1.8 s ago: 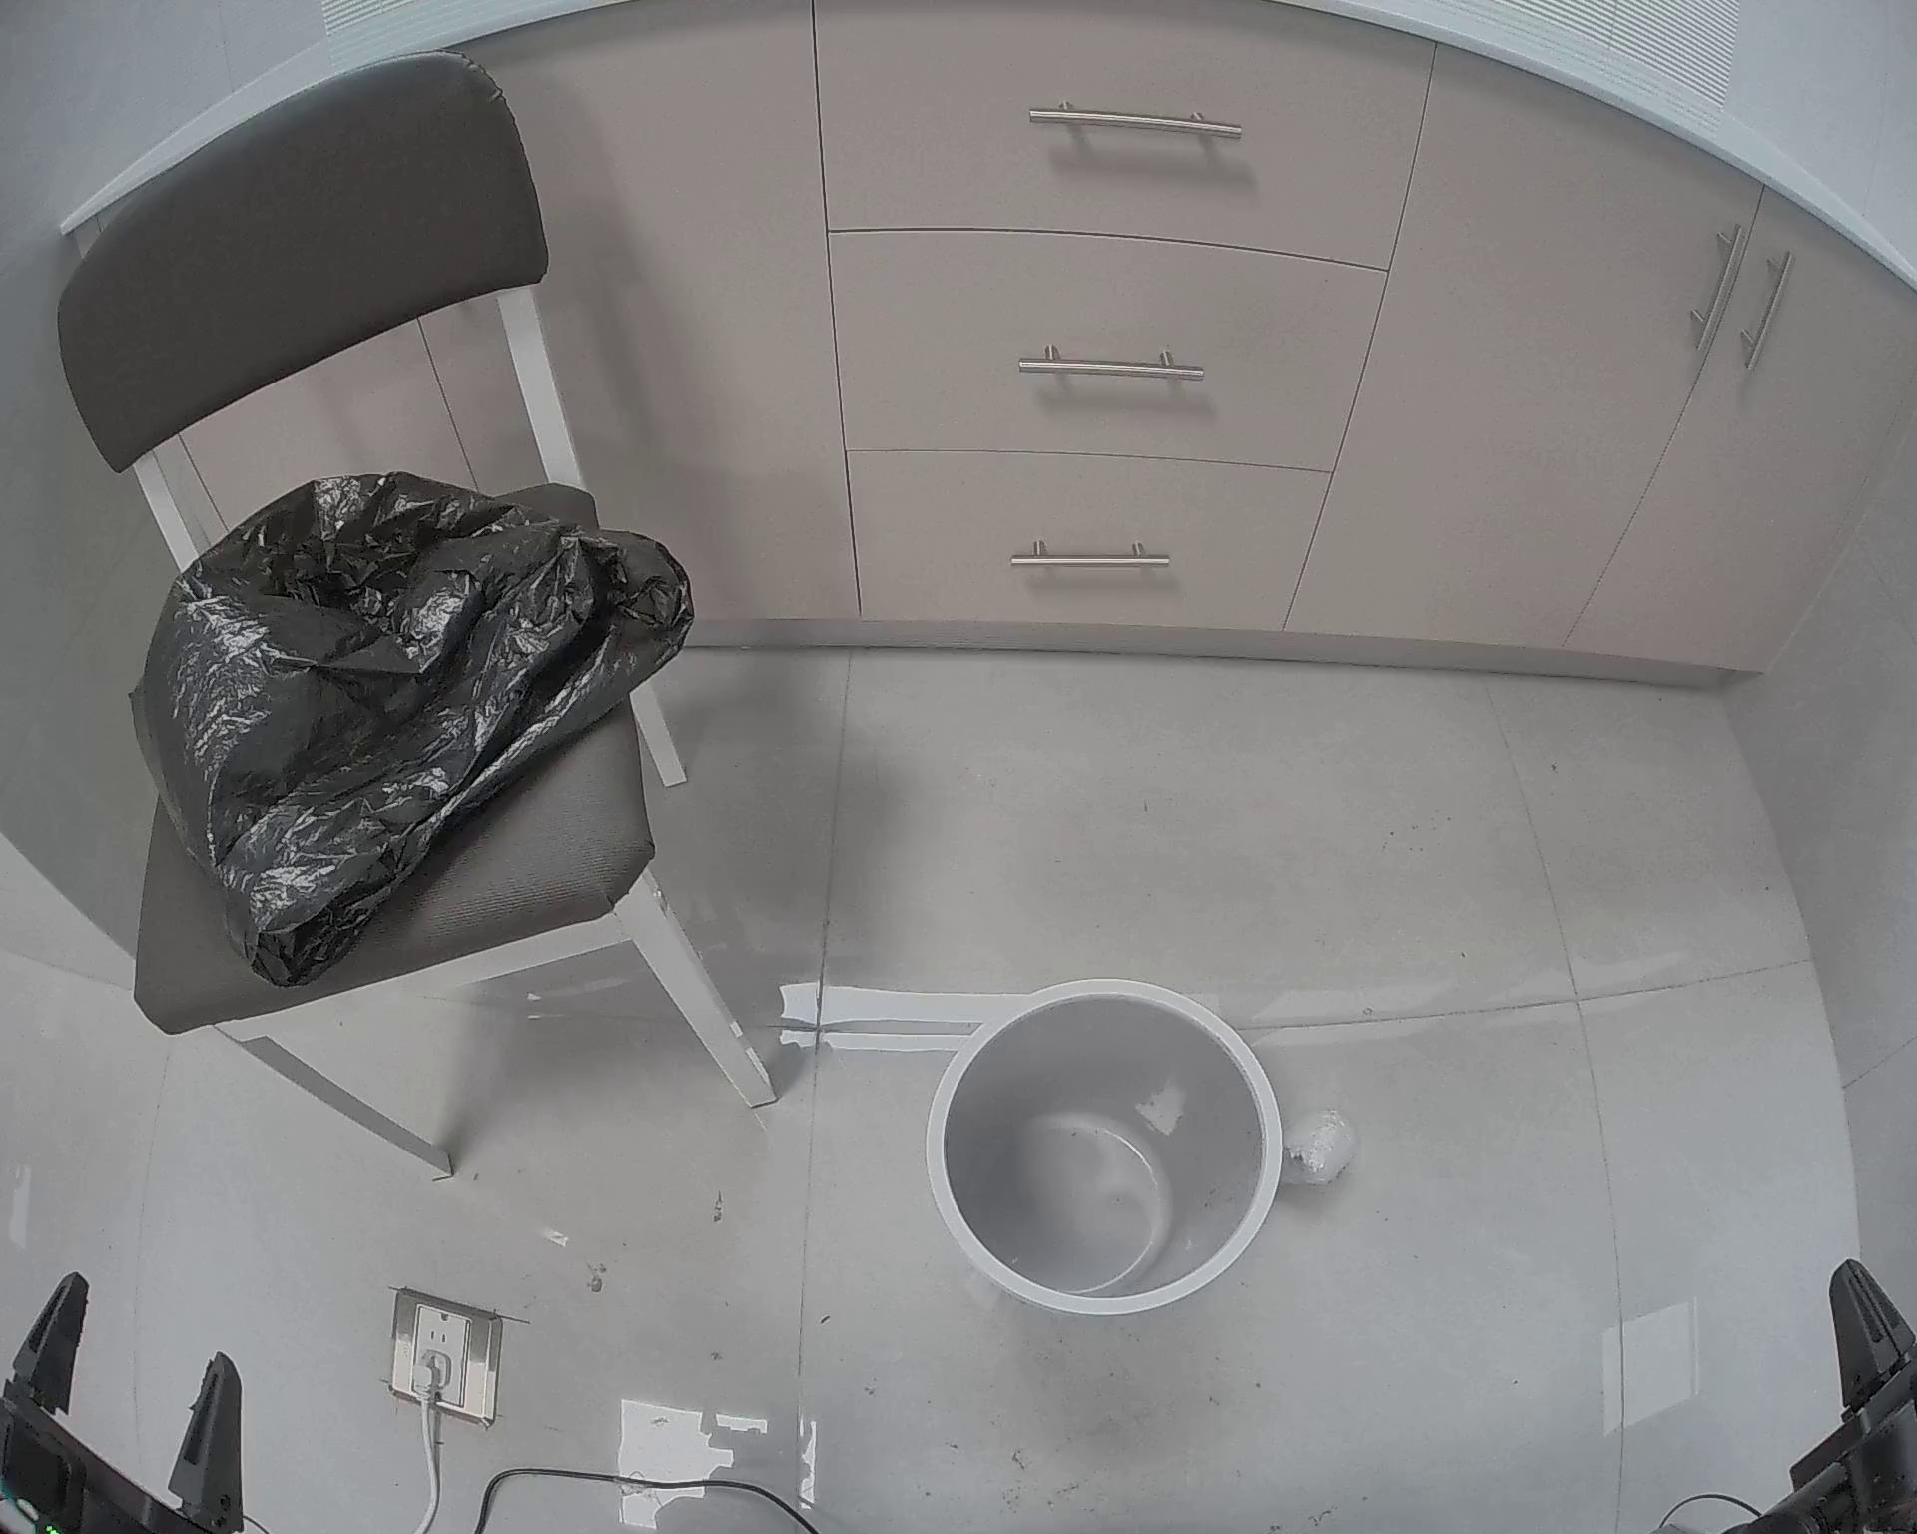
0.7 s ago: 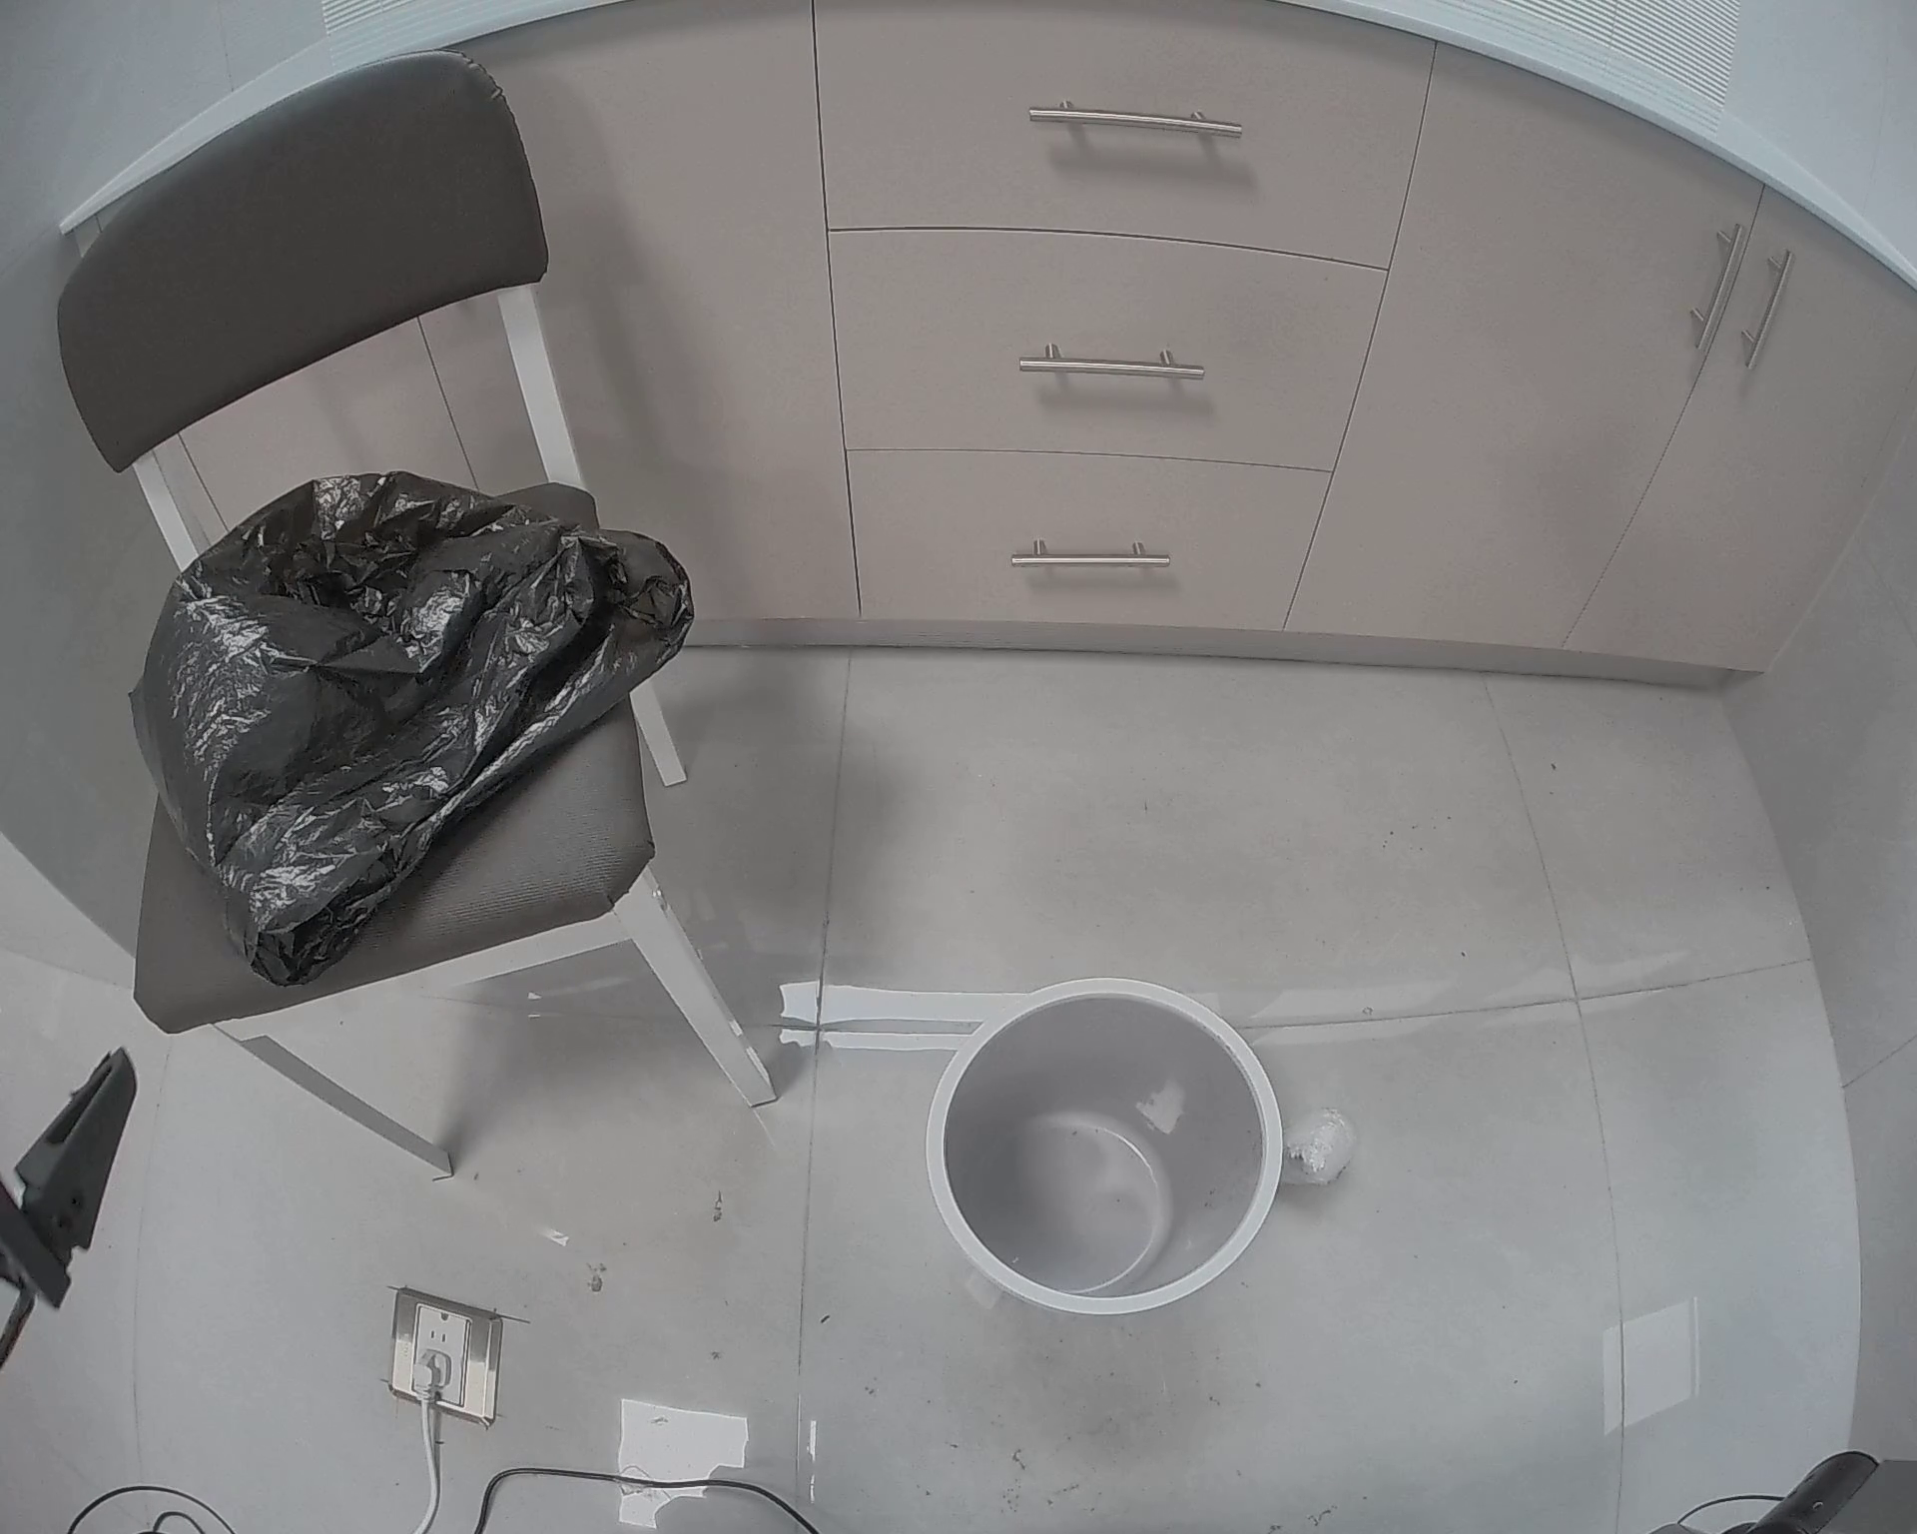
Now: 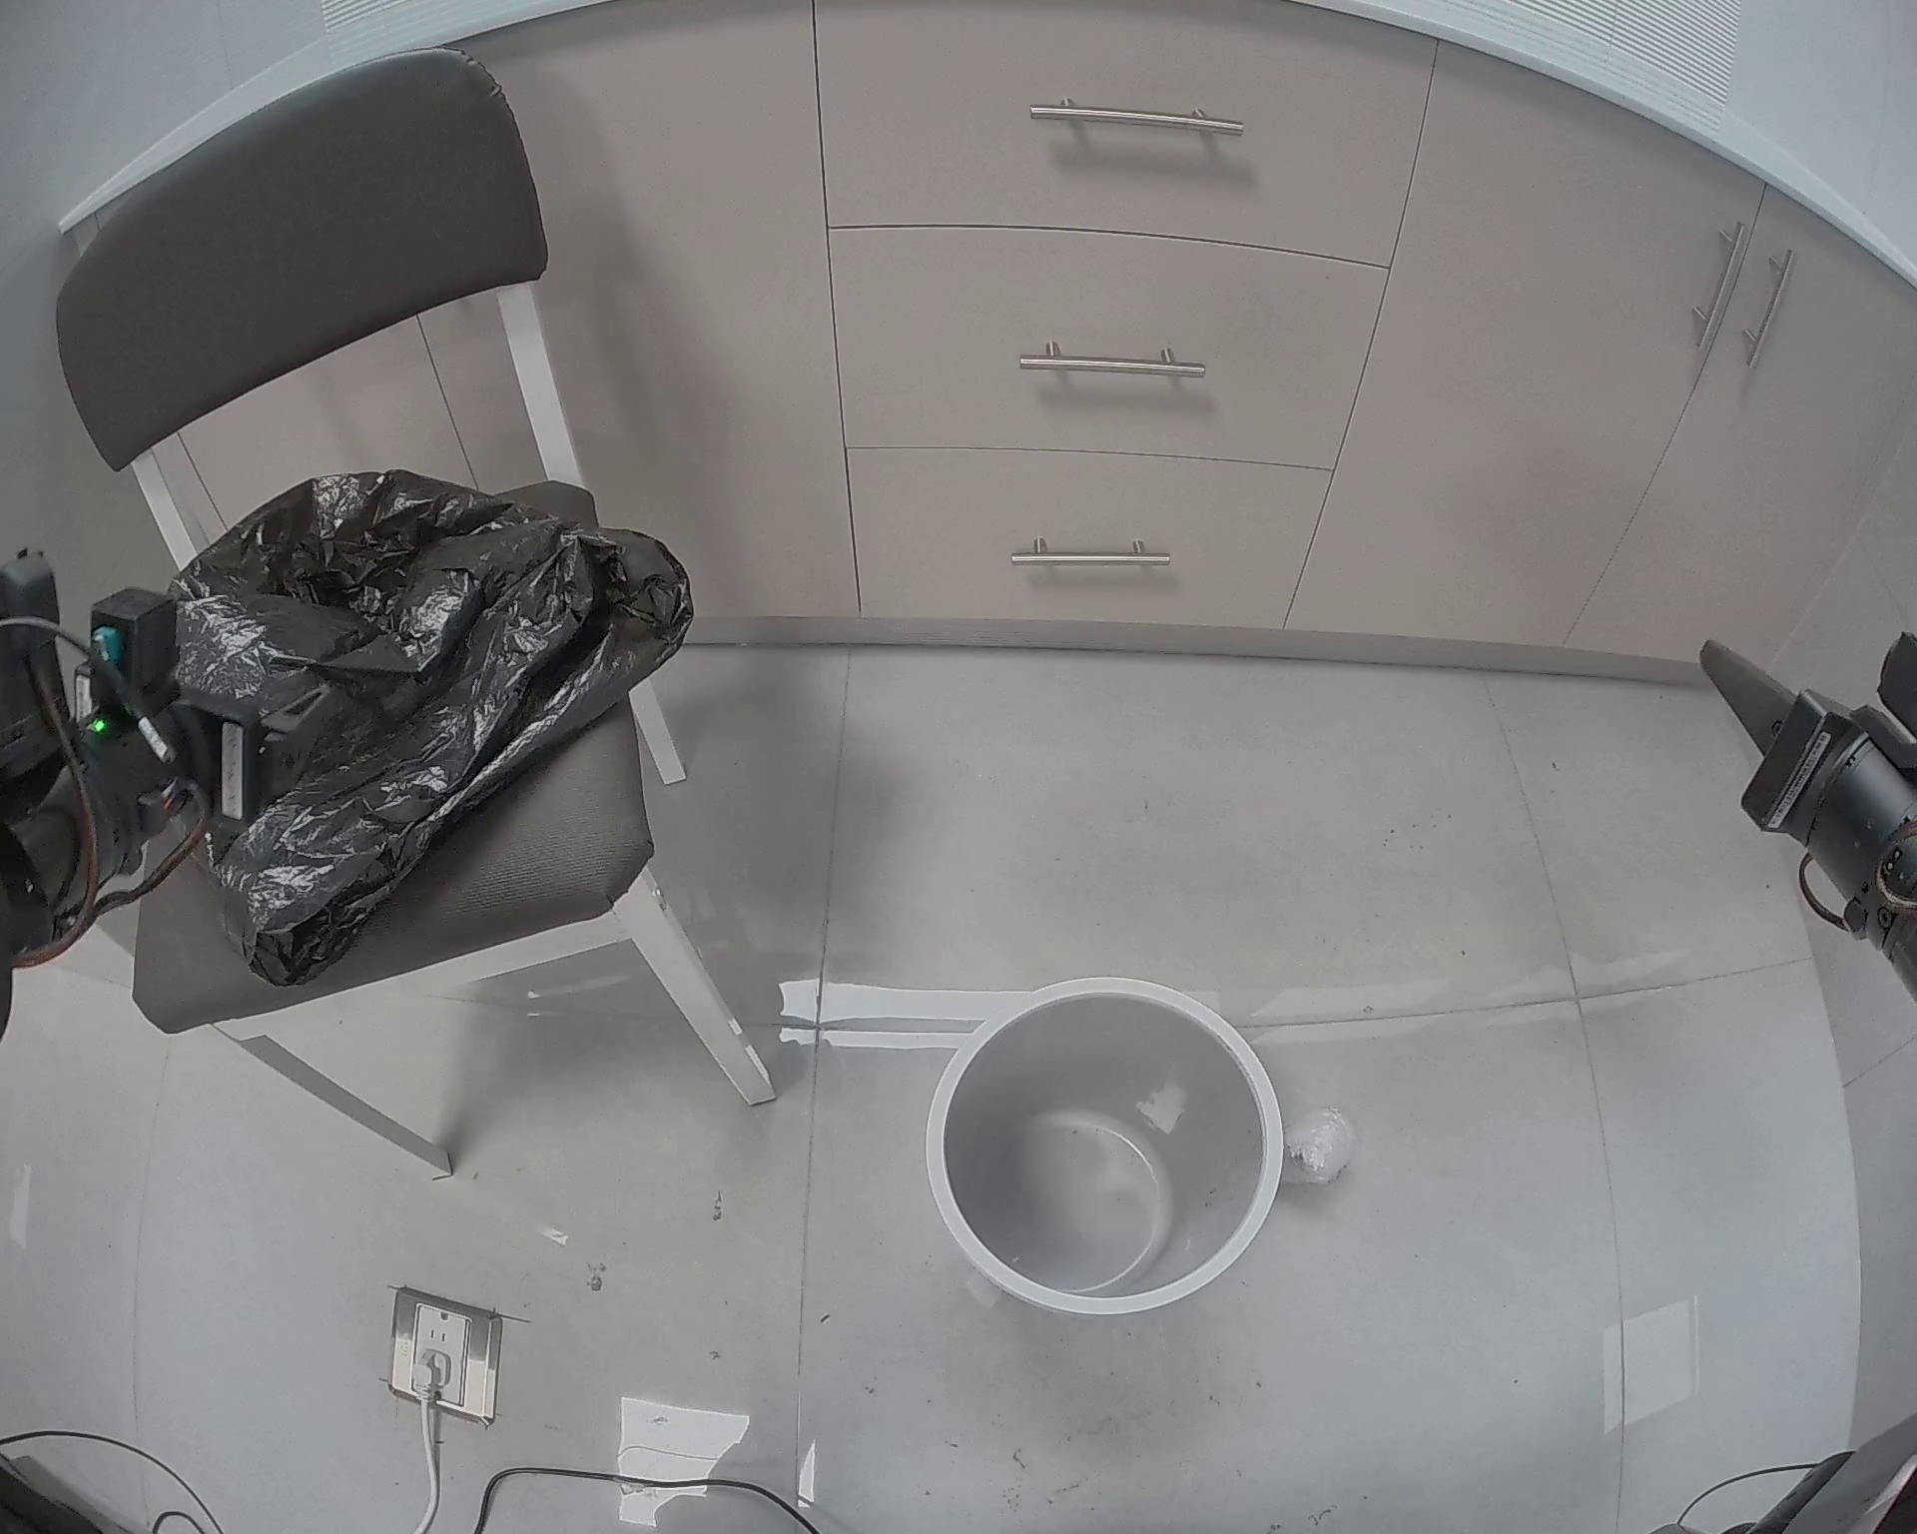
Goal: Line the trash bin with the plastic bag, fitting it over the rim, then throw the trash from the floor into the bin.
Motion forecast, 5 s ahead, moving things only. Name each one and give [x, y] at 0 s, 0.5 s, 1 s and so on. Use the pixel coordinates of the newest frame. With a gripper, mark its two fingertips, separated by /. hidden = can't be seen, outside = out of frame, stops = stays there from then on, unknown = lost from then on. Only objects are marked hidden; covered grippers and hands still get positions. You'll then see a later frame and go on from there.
black plastic bag: [383, 695] [383, 695] [383, 695] [384, 696] [385, 697] [386, 698] [386, 698] [386, 695] [389, 693] [398, 716] [488, 743]
robot's left gripper: [186, 655]/[328, 695] [305, 583]/[453, 599] [423, 574]/[572, 592] [486, 515]/[633, 545] [498, 526]/[640, 562] [498, 556]/[639, 595] [472, 564]/[608, 606] [465, 556]/[598, 595] [534, 592]/[541, 594] [524, 584]/[530, 584] [554, 549]/[559, 543]
robot's right gripper: [1712, 651]/[1716, 653] [1674, 697]/[1678, 699] [1649, 732]/[1653, 733] [1645, 737]/[1650, 738] [1645, 741]/[1650, 742] [1640, 749]/[1644, 750] [1638, 752]/[1642, 753] [1637, 752]/[1642, 753] [1638, 753]/[1642, 753] [1639, 751]/[1643, 753] [1625, 770]/[1630, 770]

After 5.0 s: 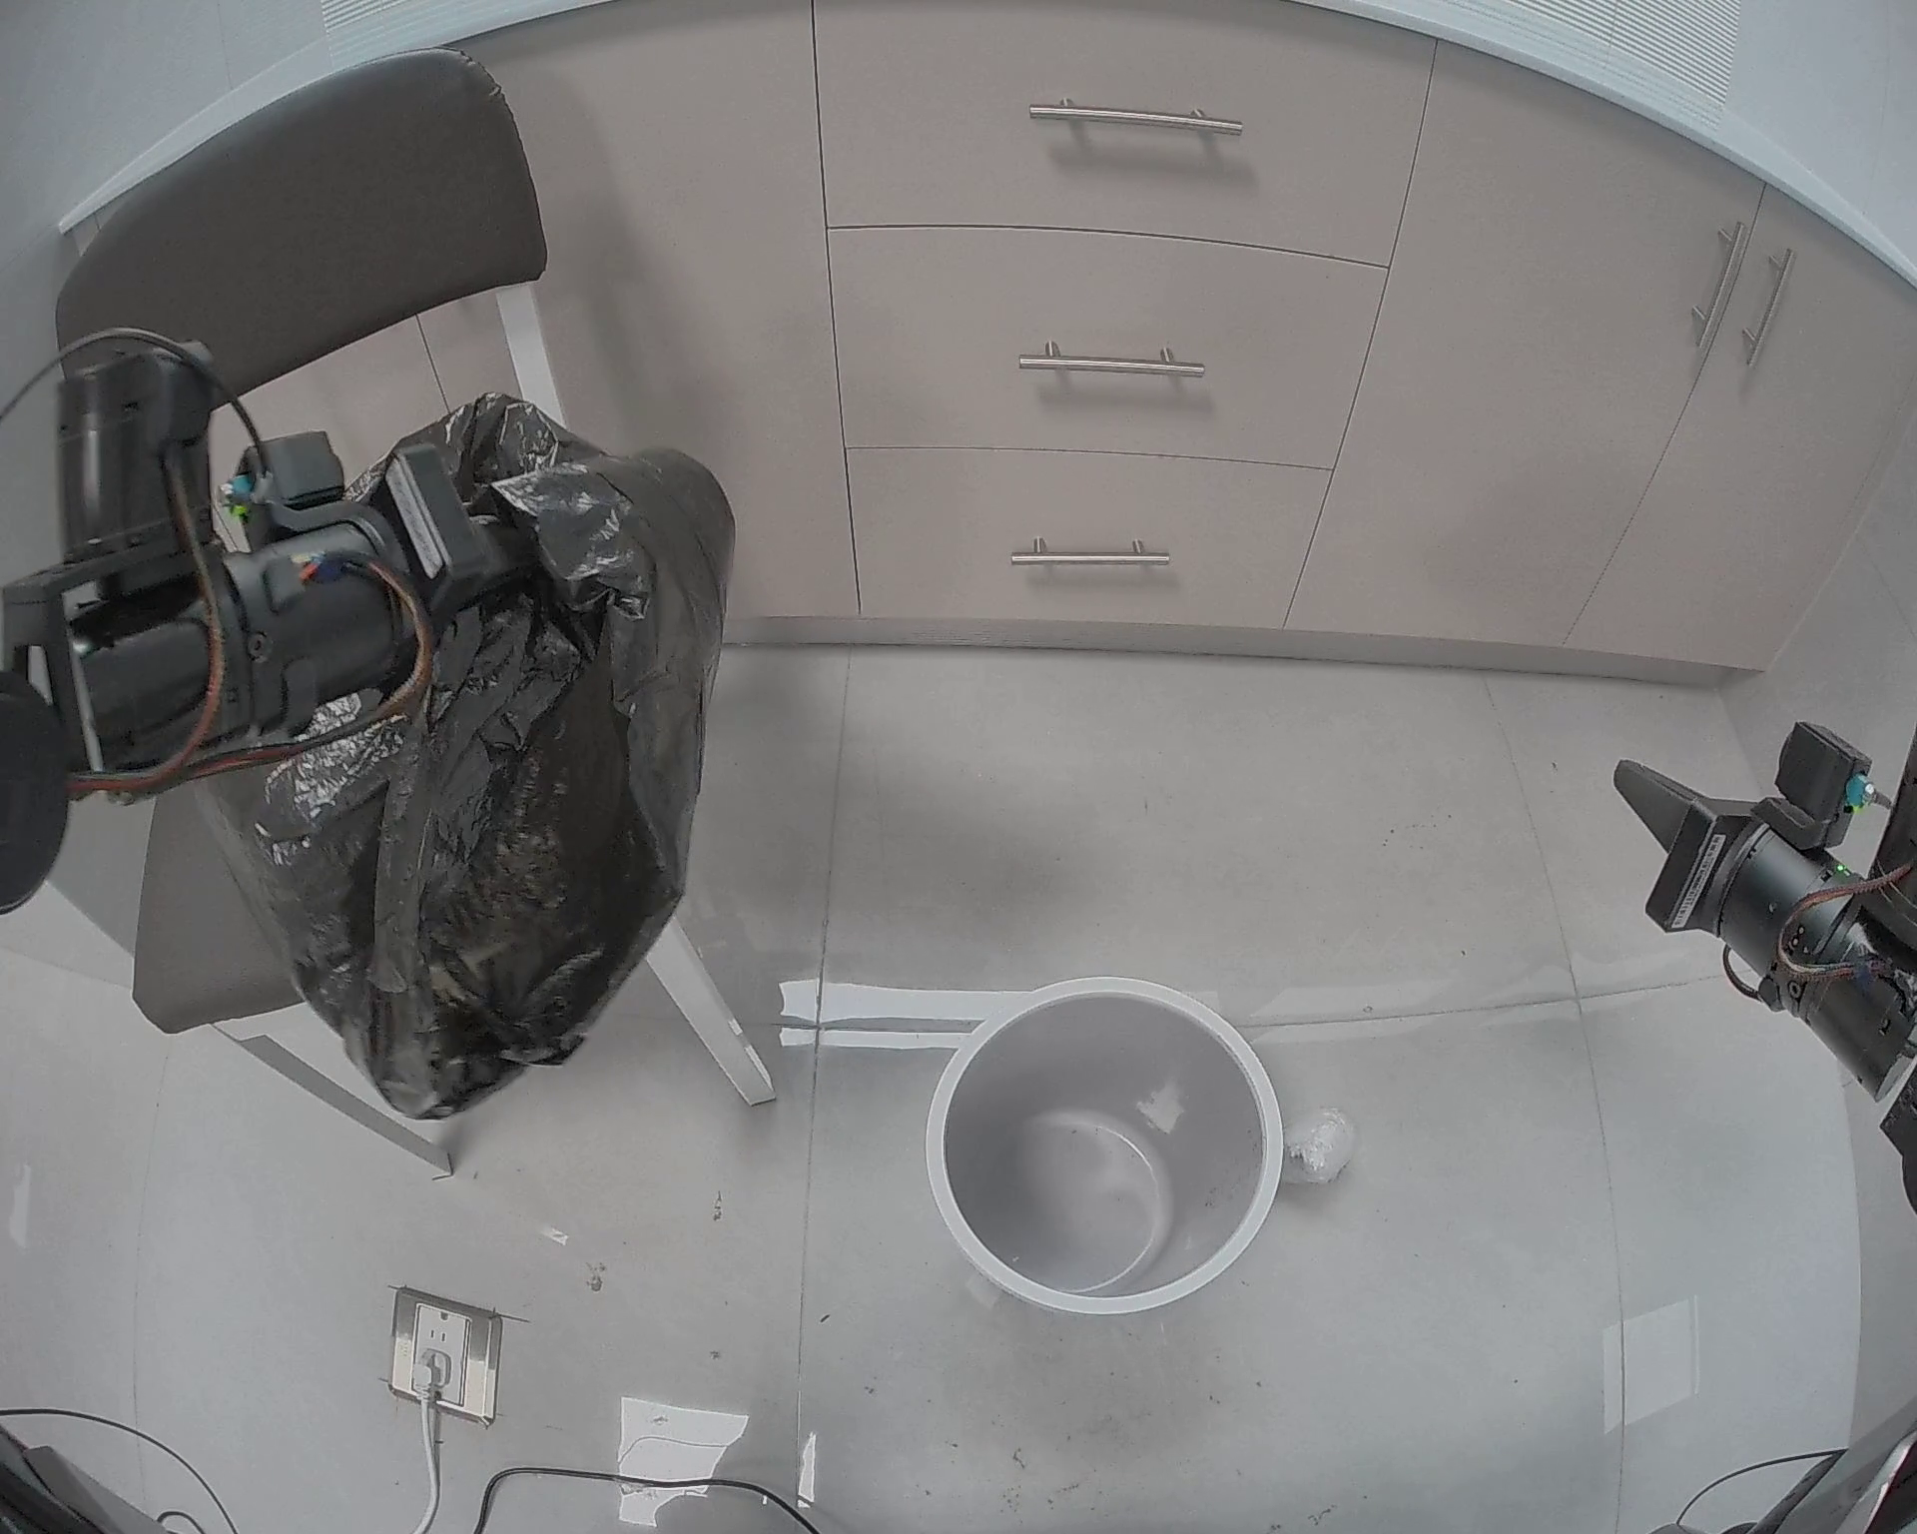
black plastic bag: [488, 743] [717, 713] [947, 683] [934, 670] [930, 672] [945, 690] [968, 711] [1005, 763] [1104, 933] [1194, 1056] [1248, 1047]
robot's left gripper: [554, 549]/[559, 543] [763, 396]/[769, 384] [1006, 374]/[1014, 365] [1017, 363]/[1026, 353] [1014, 377]/[1022, 368] [1014, 384]/[1022, 374] [1015, 386]/[1024, 376] [974, 545]/[982, 536] [1025, 794]/[1034, 788] [1128, 970]/[1136, 966] [1167, 998]/[1176, 994]
robot's right gripper: [1625, 770]/[1630, 770] [1506, 881]/[1512, 879] [1315, 1026]/[1332, 1015] [1146, 1125]/[1308, 1030] [1065, 1035]/[1243, 968] [984, 988]/[1160, 936] [1040, 937]/[1070, 929] [1189, 940]/[1197, 936] [1268, 1121]/[1275, 1116] [1342, 1086]/[1348, 1080] [1390, 1072]/[1396, 1066]

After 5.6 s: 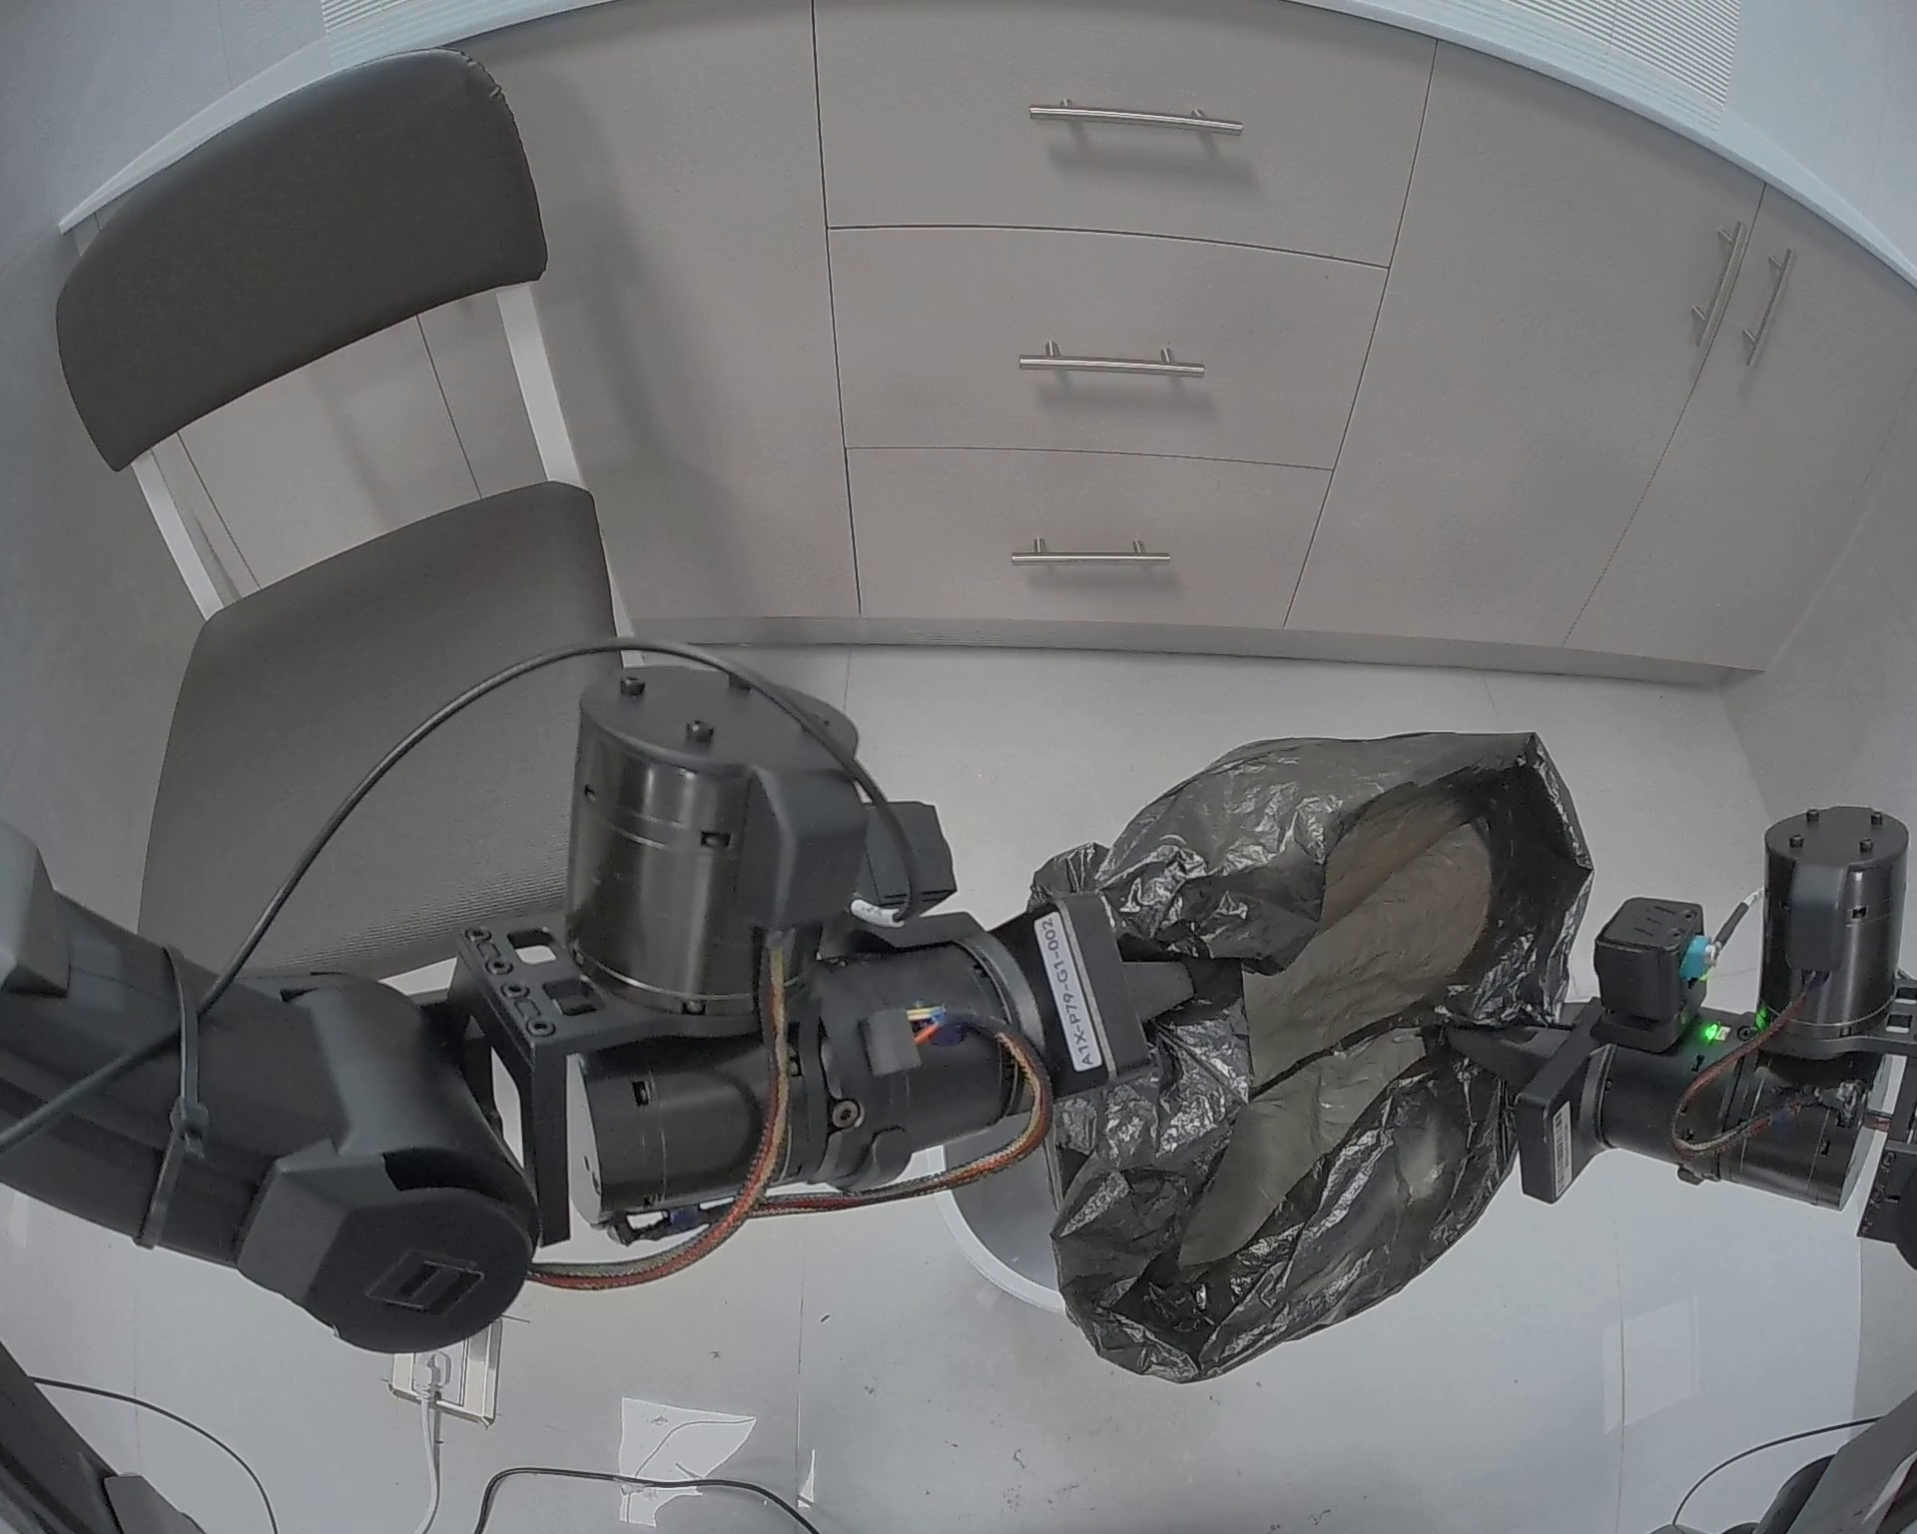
black plastic bag: [1312, 1037] [1297, 1066] [1250, 1121] [1221, 1140] [1166, 1101] [1123, 1112] [1111, 1139] stops
robot's left gripper: [1171, 988]/[1180, 985] [1167, 1039]/[1175, 1036] [1147, 1092]/[1156, 1089] [1120, 1115]/[1128, 1112] [1041, 1057]/[1047, 1054] [979, 1048]/[984, 1045] [976, 1082]/[982, 1079] [968, 1104]/[974, 1101] stops
robot's right gripper: [1462, 1017]/[1469, 1011] [1429, 1056]/[1434, 1050] [1382, 1116]/[1388, 1110] [1351, 1129]/[1357, 1124] [1297, 1084]/[1304, 1079] [1267, 1131]/[1272, 1126] [1244, 1152]/[1250, 1148] [1252, 1170]/[1258, 1167] [1271, 1157]/[1277, 1153] [1216, 1200]/[1331, 1122] [1276, 1115]/[1393, 1053]

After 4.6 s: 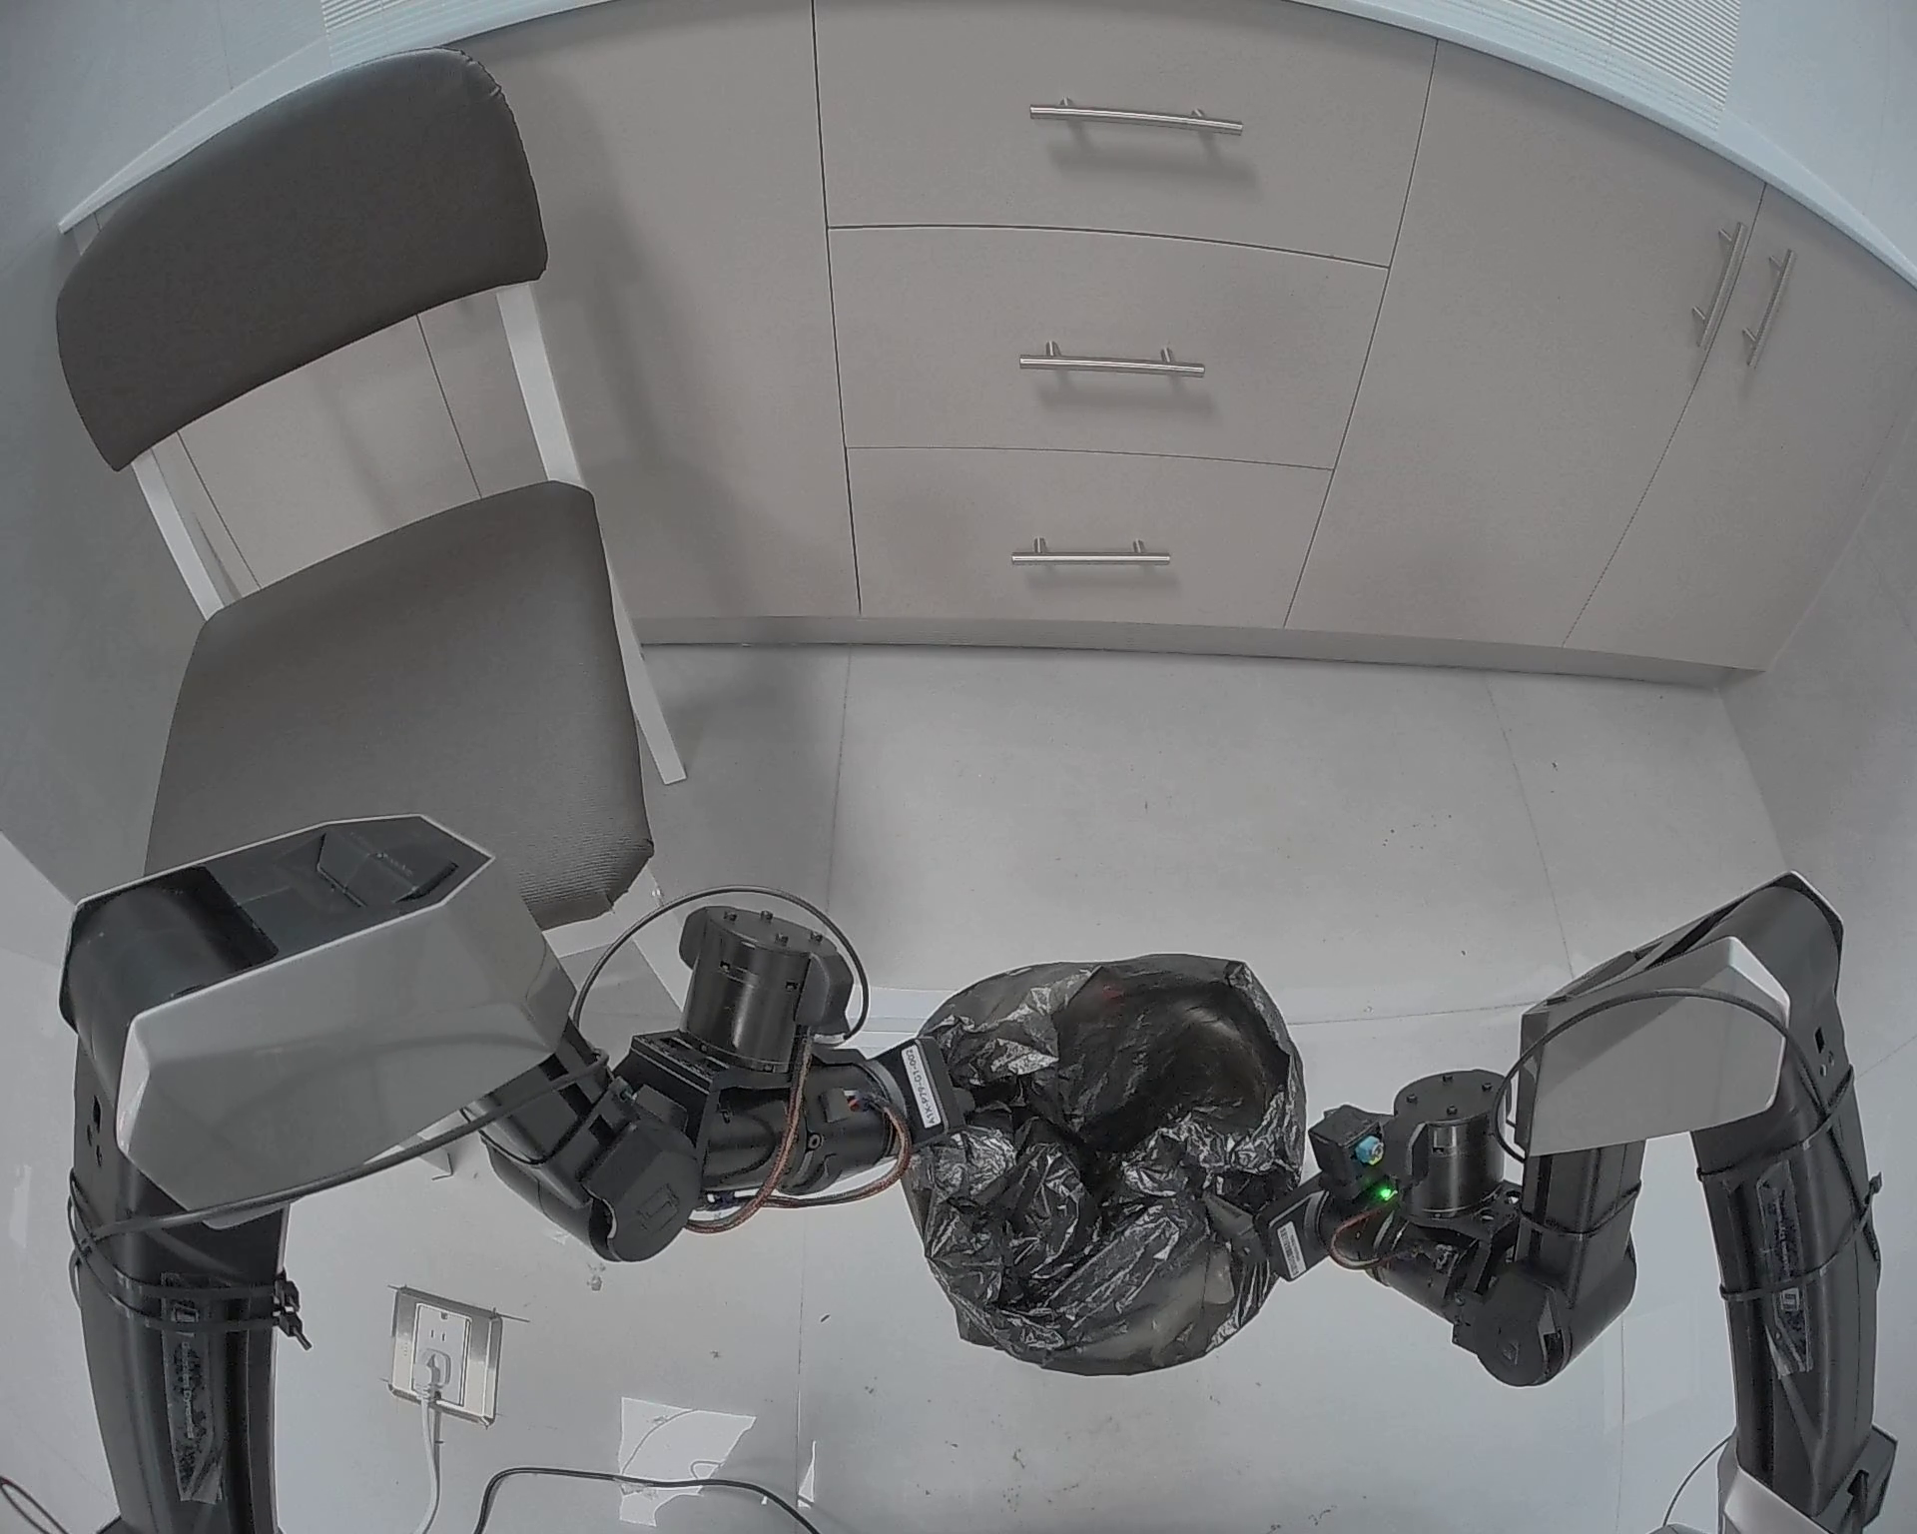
robot's right gripper: [1219, 1191]/[1334, 1115] [1287, 1098]/[1404, 1039] [1296, 1196]/[1410, 1126] [1253, 1260]/[1365, 1182] [1299, 1085]/[1424, 1027] [1327, 1068]/[1447, 1024] [1318, 1090]/[1436, 1048] [1307, 1101]/[1423, 1065] [1318, 1095]/[1433, 1063] [1273, 1114]/[1395, 1067] [1134, 1066]/[1266, 993]

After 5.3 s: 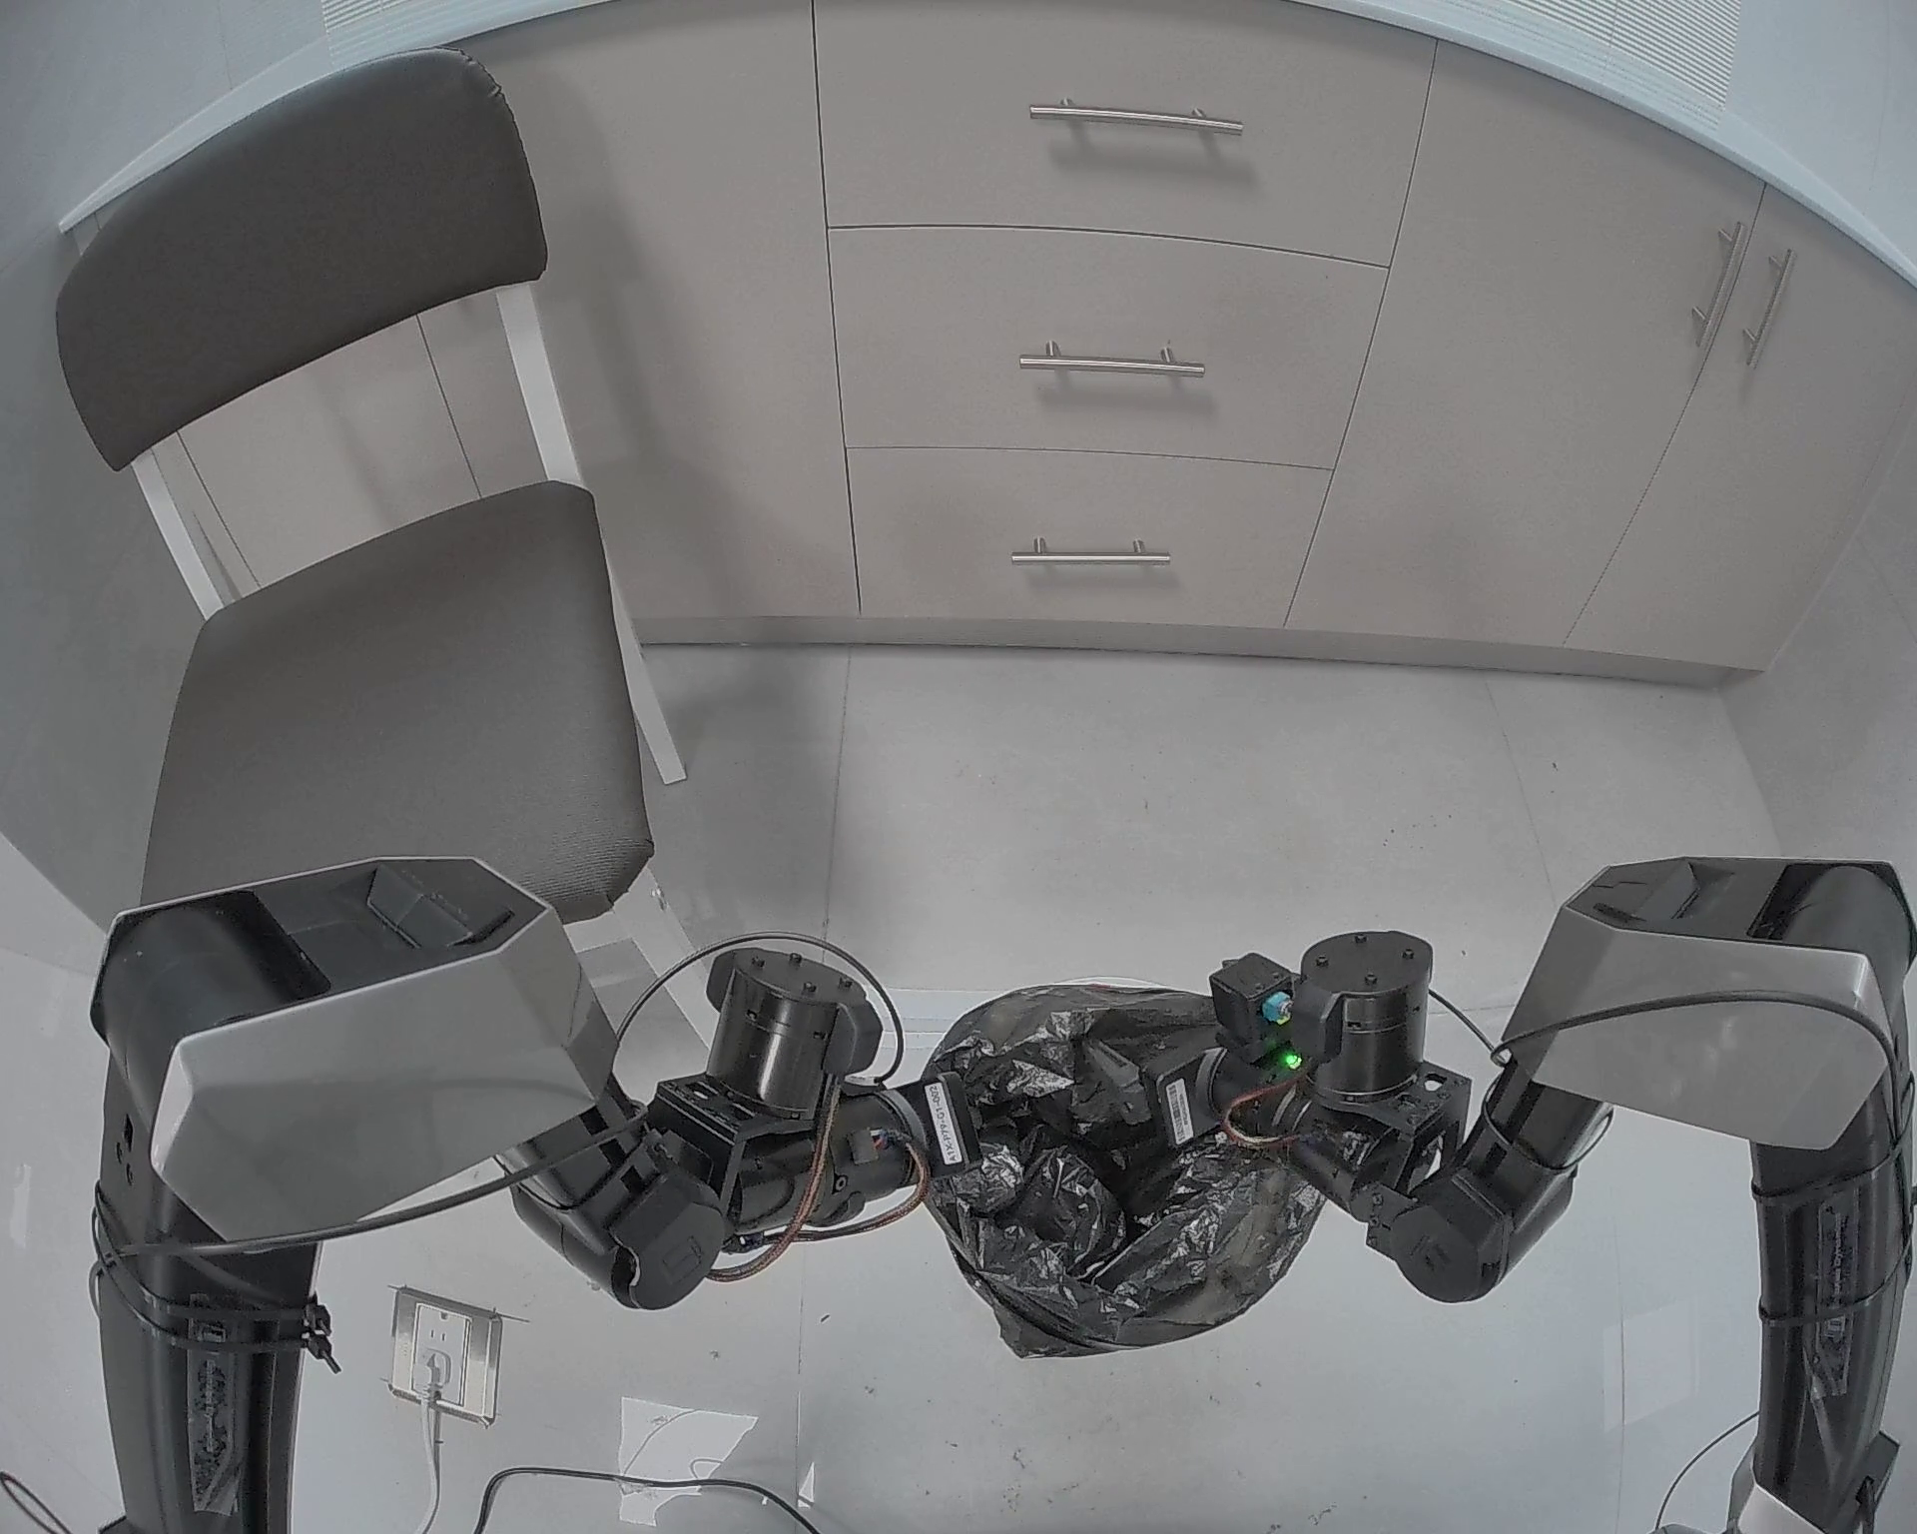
robot's left gripper: [968, 1121]/[974, 1119] [954, 1112]/[961, 1111] [946, 1131]/[952, 1131] [923, 1121]/[973, 1121] [824, 1145]/[968, 1164] [822, 1176]/[967, 1203] [831, 1212]/[971, 1250] [833, 1208]/[973, 1245] [810, 1171]/[950, 1200] stops
robot's right gripper: [1099, 1034]/[1230, 965] [1118, 998]/[1248, 947] [1125, 990]/[1254, 947] [1132, 983]/[1260, 941] [1135, 979]/[1263, 938] [1133, 980]/[1262, 939] [1135, 977]/[1264, 937] [1134, 974]/[1262, 934] [1102, 961]/[1230, 918] [1103, 976]/[1227, 934] [1132, 1129]/[1261, 1062]

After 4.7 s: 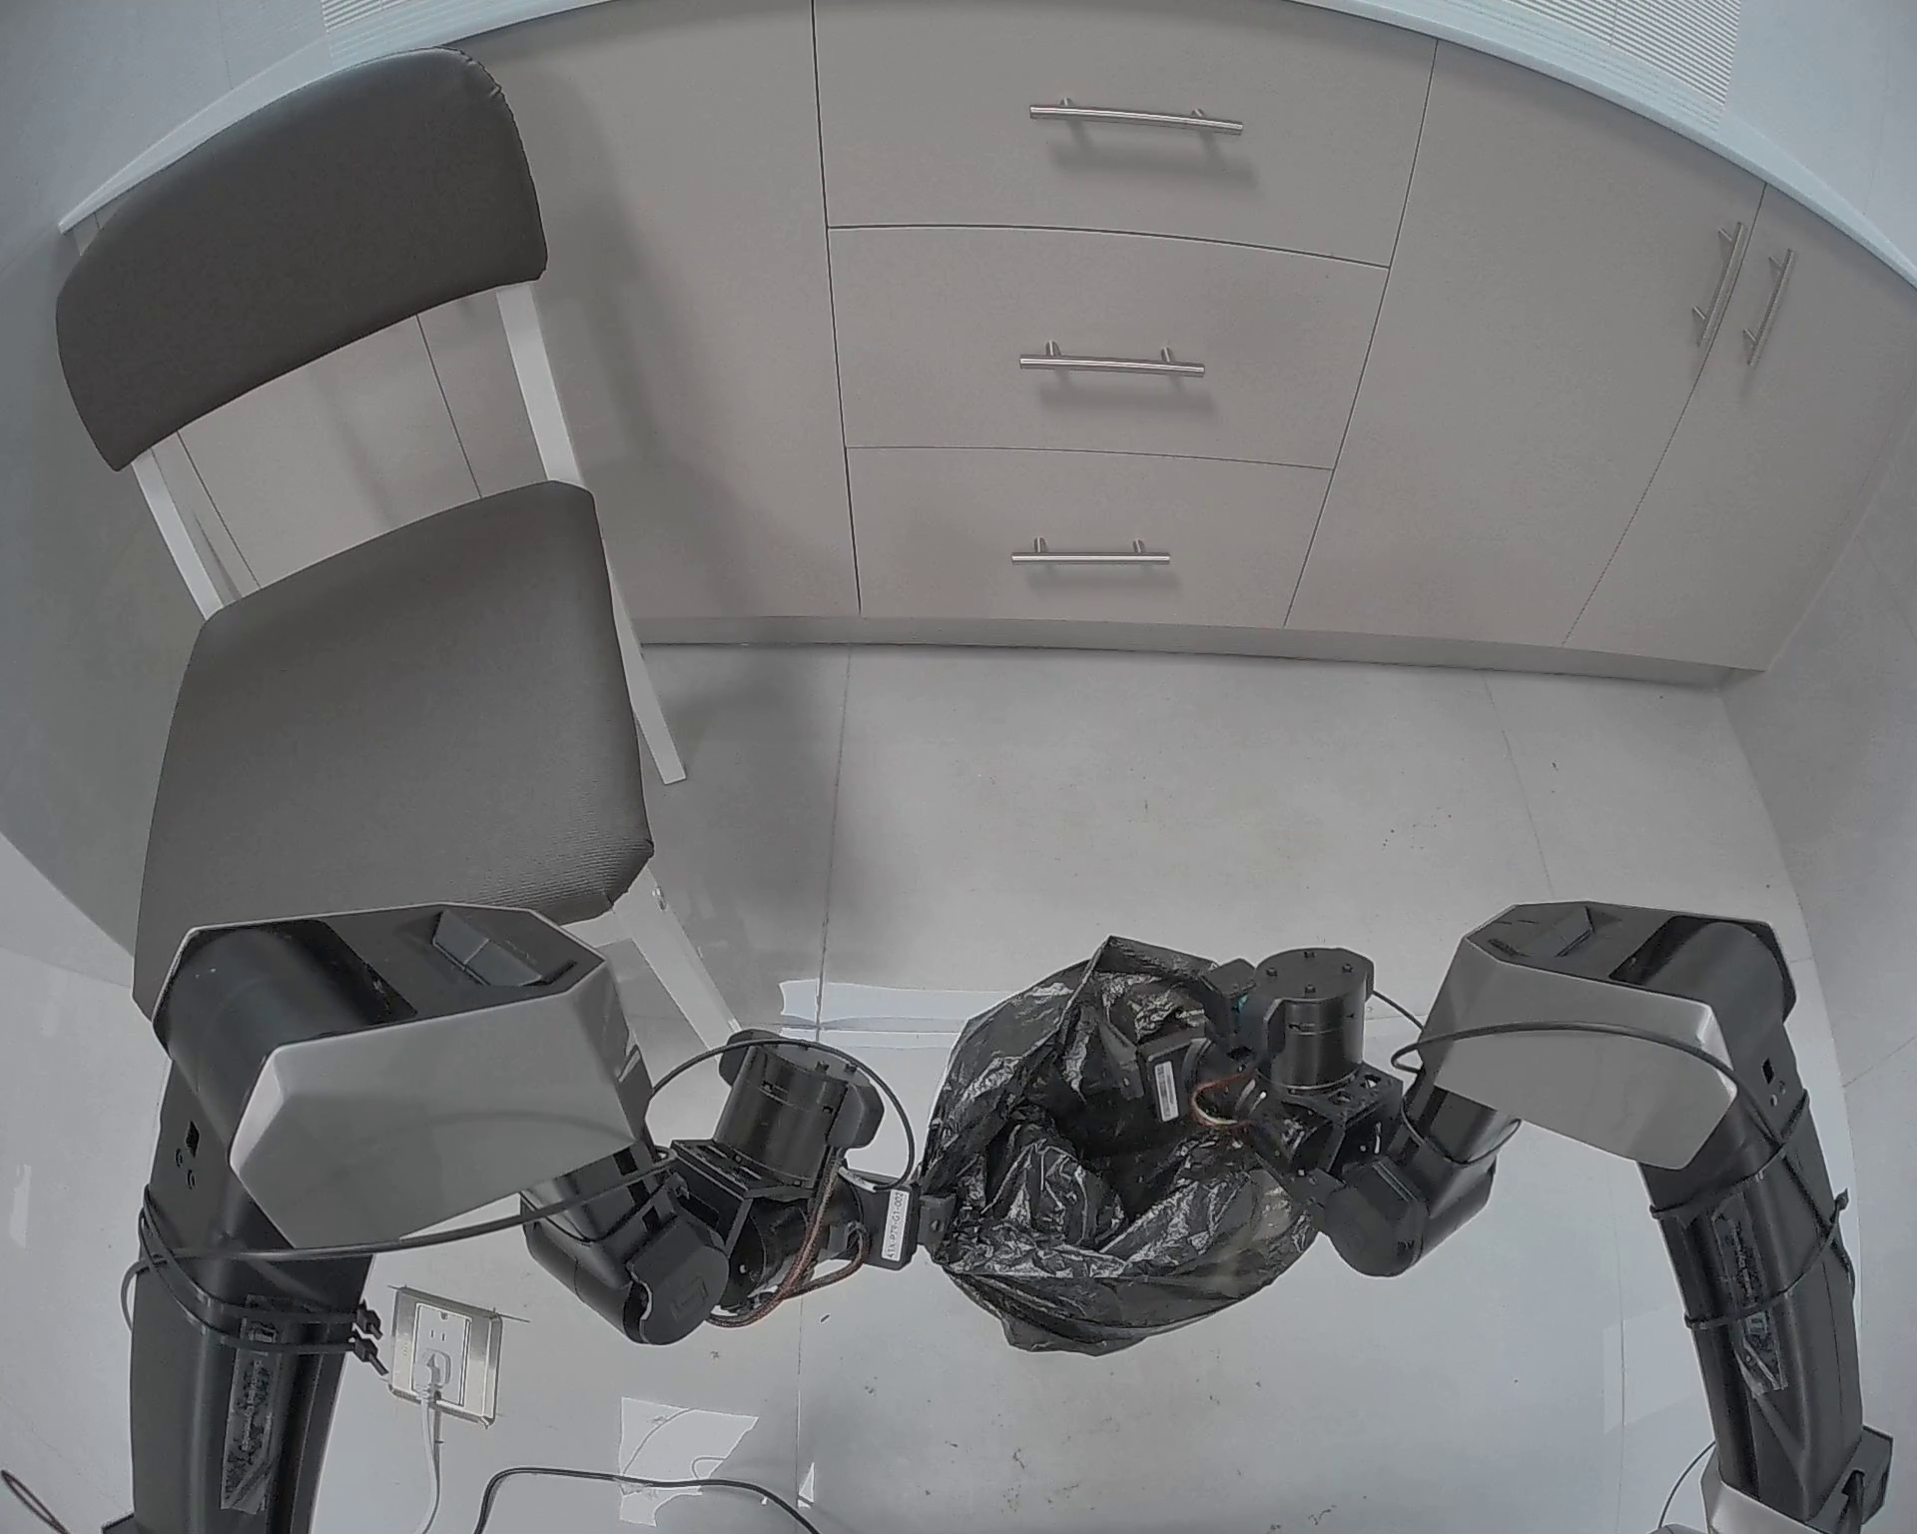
robot's right gripper: [1116, 1024]/[1241, 977] [1098, 1218]/[1223, 1131] [1027, 1290]/[1142, 1190] [981, 1385]/[1087, 1276] [969, 1435]/[1068, 1322] [988, 1477]/[1082, 1362] [1011, 1495]/[1104, 1381] [988, 1439]/[1104, 1324] [926, 1382]/[1046, 1278] [899, 1438]/[1009, 1332] [906, 1450]/[1016, 1341]

